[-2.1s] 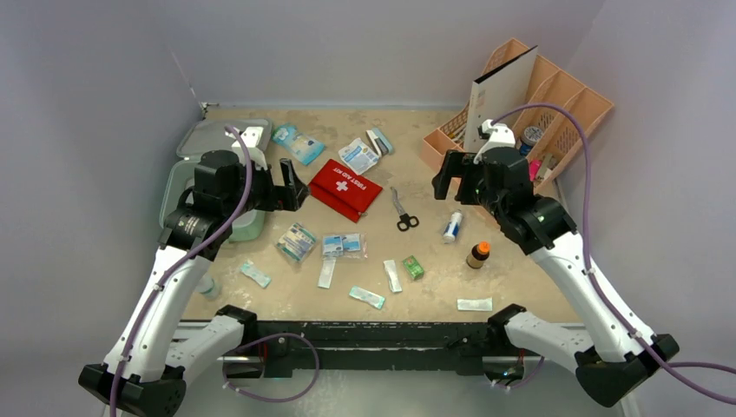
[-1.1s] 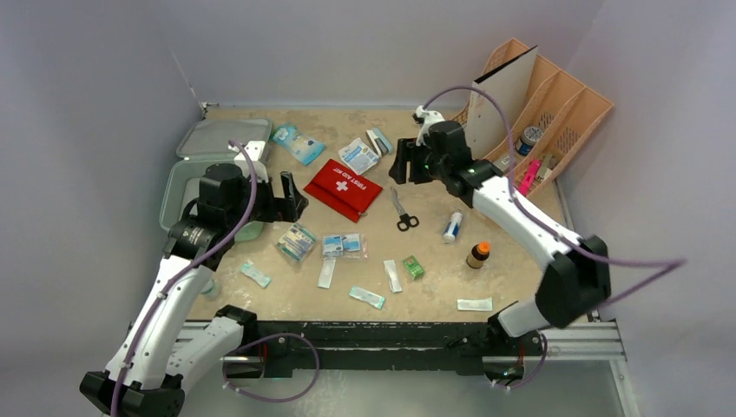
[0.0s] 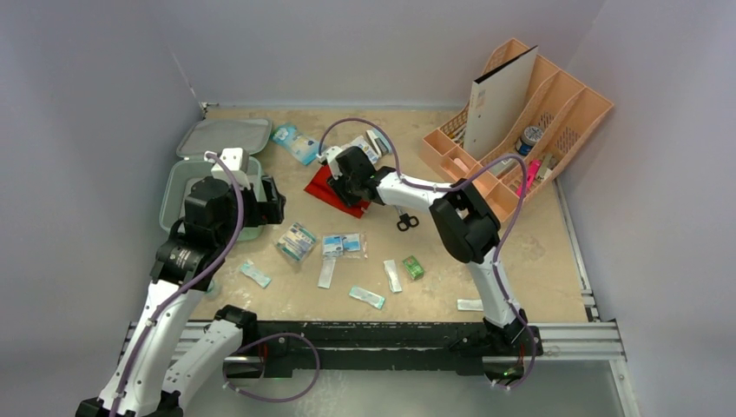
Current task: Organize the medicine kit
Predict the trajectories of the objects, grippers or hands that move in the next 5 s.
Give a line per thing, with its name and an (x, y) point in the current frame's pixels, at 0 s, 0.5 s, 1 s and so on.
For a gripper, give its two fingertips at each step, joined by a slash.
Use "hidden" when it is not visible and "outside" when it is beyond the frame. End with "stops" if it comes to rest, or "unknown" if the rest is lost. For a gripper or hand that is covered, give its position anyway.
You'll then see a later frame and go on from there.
robot's right gripper: (343, 199)/(351, 191) (345, 196)/(347, 193) (343, 195)/(345, 194) (340, 199)/(351, 186) (340, 198)/(346, 190) (342, 189)/(342, 189) (340, 190)/(348, 180) (336, 193)/(343, 180) (335, 191)/(339, 182) (338, 185)/(338, 185) (335, 179)/(335, 179)

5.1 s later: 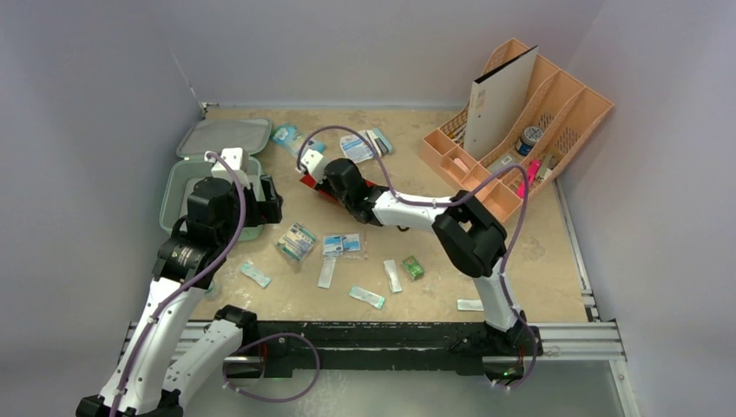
red first aid pouch: (339, 188) (330, 185) (328, 180) (328, 184) (310, 173) (292, 163) (274, 152) (256, 142) (223, 137) (209, 141) (207, 147)
robot's left gripper: (245, 198)/(281, 198) (268, 202)/(299, 198) (298, 191)/(324, 183) (312, 185)/(327, 180) (317, 181)/(319, 181) (300, 175)/(301, 175) (292, 173)/(294, 172) (250, 142)/(252, 142) (208, 135)/(211, 135) (201, 144)/(204, 143) (197, 149)/(199, 148)
robot's right gripper: (334, 177)/(334, 177) (332, 173)/(332, 173) (332, 171)/(332, 171) (333, 175)/(333, 175) (334, 174)/(334, 174) (341, 176)/(341, 176) (330, 201)/(339, 199) (320, 230)/(330, 225) (279, 264)/(287, 257) (252, 285)/(259, 277) (254, 285)/(261, 277)

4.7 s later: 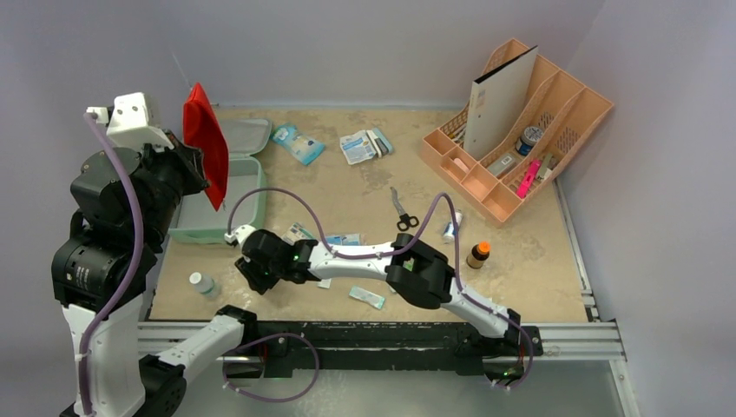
red first aid pouch: (206, 145) (208, 148) (219, 151) (221, 154) (219, 157) (215, 157) (217, 157) (221, 156) (221, 156) (222, 156) (242, 174)
teal bandage packet: hidden hidden hidden (285, 279) (285, 279) (285, 279) hidden hidden hidden hidden (313, 243)
robot's left gripper: (199, 147)/(202, 147) (197, 149)/(200, 149) (212, 152)/(214, 152) (215, 154)/(217, 154) (213, 157)/(215, 157) (208, 159)/(210, 159) (210, 159)/(212, 159) (215, 158)/(217, 158) (214, 158)/(217, 157) (215, 157)/(217, 157) (232, 170)/(234, 170)
robot's right gripper: (252, 286)/(260, 278) (260, 283)/(267, 275) (274, 279)/(278, 274) (289, 283)/(289, 282) (285, 273)/(288, 270) (282, 282)/(288, 274) (280, 287)/(285, 279) (284, 280)/(286, 274) (283, 278)/(288, 269) (286, 270)/(286, 270) (305, 262)/(306, 262)

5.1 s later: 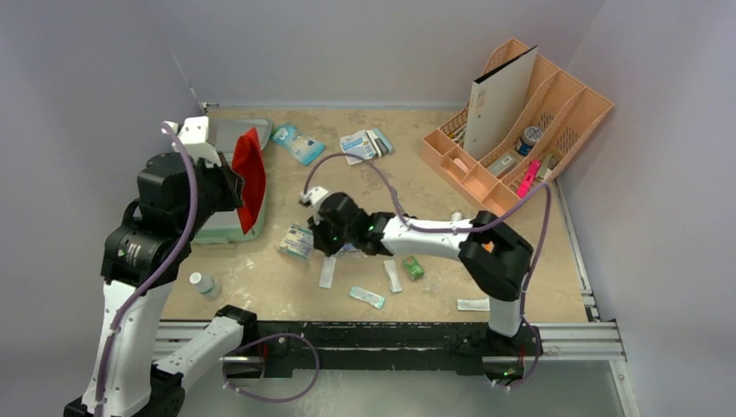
red first aid pouch: (248, 180) (282, 189) (295, 185) (300, 188) (301, 189) (301, 189) (299, 189) (296, 190) stops
teal bandage packet: (313, 243) (329, 214) (323, 195) (312, 184) (304, 179) (306, 198) (304, 200) (300, 202) (297, 203) stops
robot's left gripper: (242, 177)/(244, 177) (275, 185)/(277, 184) (290, 181)/(292, 181) (296, 187)/(298, 187) (298, 186)/(300, 186) (298, 186)/(299, 185) (295, 185)/(296, 185) (289, 190)/(291, 190) stops
robot's right gripper: (314, 247)/(314, 247) (328, 213)/(328, 213) (325, 194)/(325, 194) (302, 184)/(302, 184) (306, 177)/(306, 177) (300, 178)/(300, 178) (317, 195)/(323, 193) (355, 259)/(362, 252) (360, 304)/(365, 293) (360, 302)/(365, 291) (363, 292)/(363, 291)

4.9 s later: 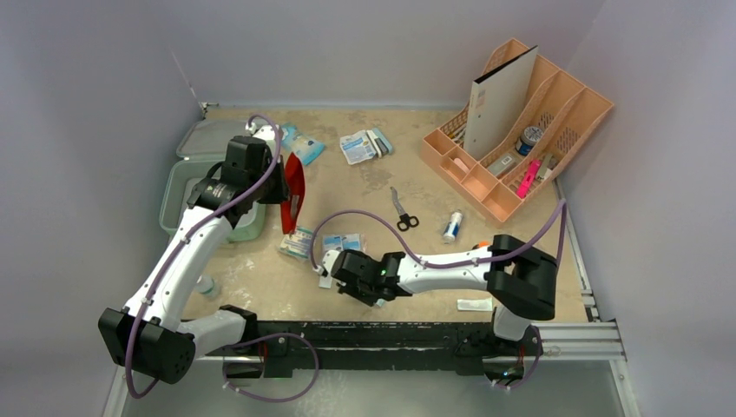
teal bandage packet: (294, 205) (300, 207) (307, 211) (310, 212) hidden hidden (308, 212) (304, 208) stops
teal bandage packet: (368, 296) (357, 262) (343, 218) (321, 193) (308, 190) (310, 201) (310, 209) (305, 207) stops
robot's left gripper: (288, 190)/(290, 190) (291, 191)/(293, 191) (298, 194)/(300, 194) (302, 194)/(303, 194) (303, 195)/(305, 196) (303, 196)/(305, 196) (302, 195)/(303, 195) (296, 194)/(298, 194) stops
robot's right gripper: (363, 293)/(364, 292) (359, 259)/(359, 259) (342, 213)/(342, 213) (322, 186)/(322, 186) (309, 186)/(309, 186) (309, 184)/(313, 185) (319, 191)/(325, 191) (367, 219)/(374, 217) (380, 255)/(387, 252) (384, 265)/(391, 262) (388, 265)/(388, 265)

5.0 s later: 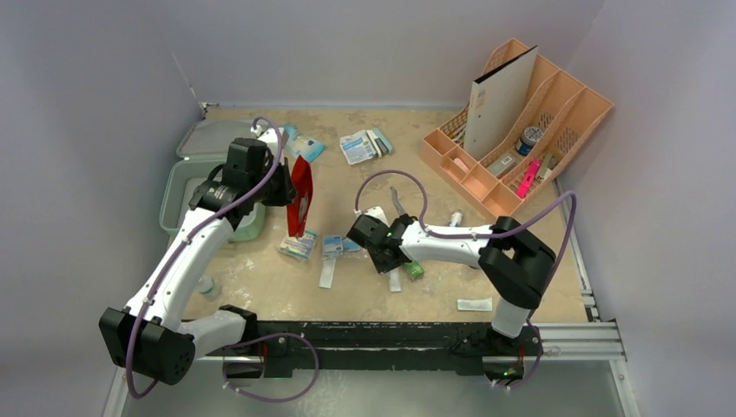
white bandage packet: (393, 275) (384, 271) (384, 271) (384, 271) (385, 271) (388, 270) (364, 248) (319, 203) (308, 187) (306, 182) (307, 192)
robot's right gripper: (388, 264)/(388, 264) (374, 249)/(374, 249) (360, 230)/(366, 228) (373, 258)/(381, 255) (379, 266)/(385, 263) (384, 264)/(384, 264) (365, 245)/(365, 245) (321, 198)/(321, 198) (306, 180)/(306, 180) (307, 179)/(308, 179) (312, 190)/(312, 190)

